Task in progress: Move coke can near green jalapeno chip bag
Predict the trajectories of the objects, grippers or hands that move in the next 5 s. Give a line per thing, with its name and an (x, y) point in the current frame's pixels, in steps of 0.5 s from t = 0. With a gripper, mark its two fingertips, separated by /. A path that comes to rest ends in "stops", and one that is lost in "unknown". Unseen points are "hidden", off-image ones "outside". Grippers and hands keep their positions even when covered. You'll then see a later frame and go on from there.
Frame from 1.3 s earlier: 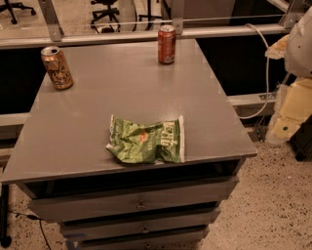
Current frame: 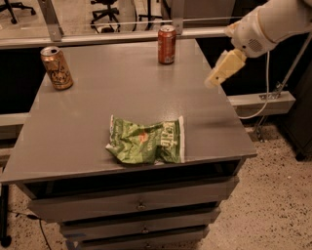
red coke can: (167, 44) (167, 44) (167, 44) (167, 44) (167, 44) (167, 44) (167, 44) (166, 45) (169, 46) (174, 47) (183, 53)
robot gripper: (208, 85)/(226, 31) (197, 73)/(217, 26) (186, 69)/(211, 30) (175, 66)/(204, 37) (166, 62)/(197, 38) (159, 59)/(189, 36) (153, 53)/(175, 35) (156, 48)/(165, 38) (160, 48)/(165, 40) (164, 49)/(170, 40) (174, 56)/(179, 44)

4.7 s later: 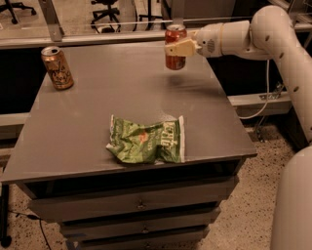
red coke can: (175, 47) (183, 54) (182, 57) (179, 67) (176, 77) (173, 87) (169, 96) stops
robot gripper: (166, 50)/(172, 41) (173, 57)/(179, 45) (172, 59)/(178, 48) (170, 70)/(176, 57) (167, 81)/(174, 67) (165, 92)/(171, 76) (162, 103)/(168, 85) (163, 105)/(168, 87) (166, 106)/(170, 85) (187, 103)/(177, 72) (209, 100)/(184, 59)

